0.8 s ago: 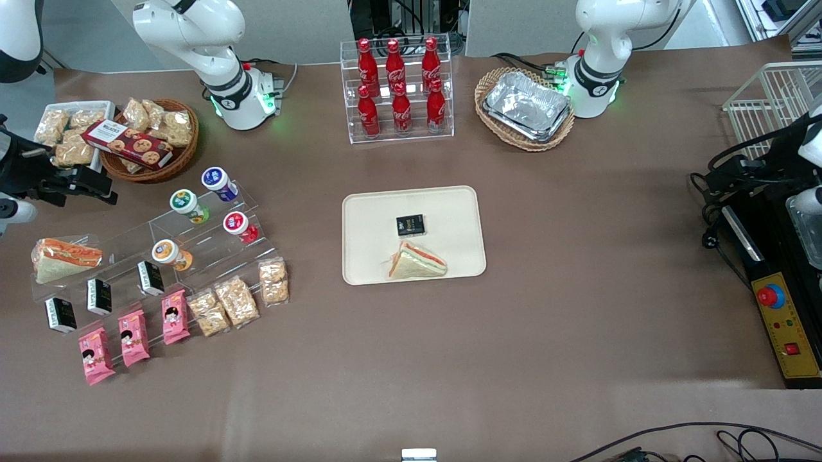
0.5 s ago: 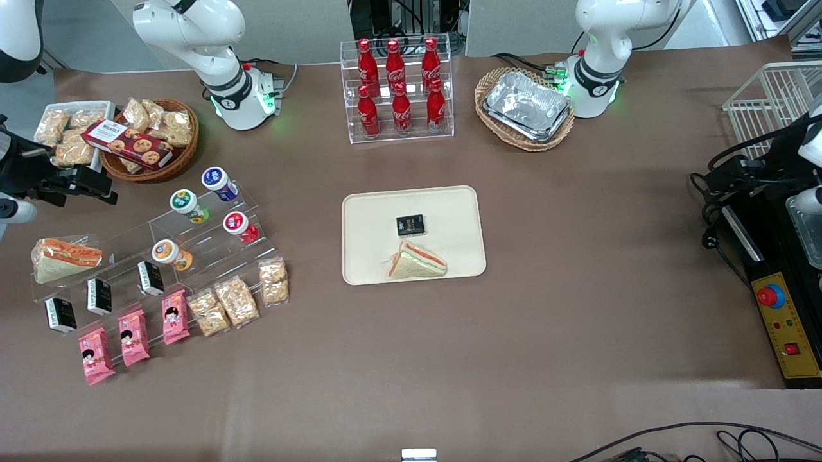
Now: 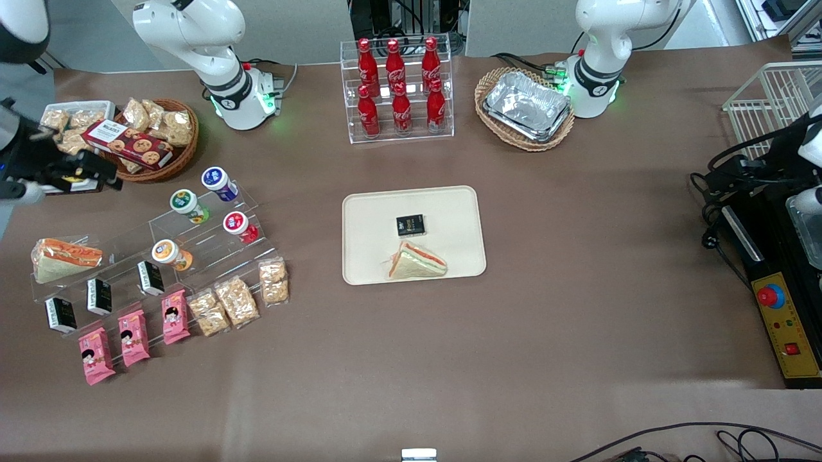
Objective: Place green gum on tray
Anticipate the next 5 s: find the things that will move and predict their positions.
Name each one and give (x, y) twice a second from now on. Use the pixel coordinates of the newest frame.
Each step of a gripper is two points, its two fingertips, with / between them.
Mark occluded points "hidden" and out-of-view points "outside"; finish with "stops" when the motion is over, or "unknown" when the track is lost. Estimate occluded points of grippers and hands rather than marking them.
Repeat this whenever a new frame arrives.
green gum bottle: (189, 205) (189, 205) (189, 205) (189, 205) (189, 205) (189, 205) (185, 203) (169, 186) (184, 155) (287, 169) (349, 197)
gripper: (74, 189)/(120, 187) (120, 147)/(164, 144) (133, 174)/(174, 173) (156, 200)/(193, 200) (164, 204)/(199, 204) (171, 205)/(200, 206) (176, 206)/(198, 207) (154, 186)/(178, 186) (149, 145)/(176, 144) (276, 156)/(302, 157) (345, 193)/(366, 195)

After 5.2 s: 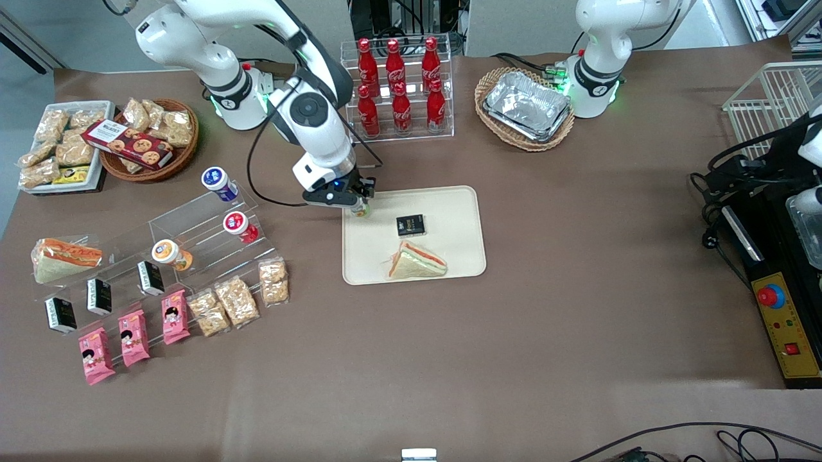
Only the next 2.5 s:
gripper: (347, 199)/(367, 201) (357, 205)/(376, 207) (349, 205)/(380, 208) (346, 207)/(378, 210) (296, 190)/(338, 196) (149, 215)/(195, 216)

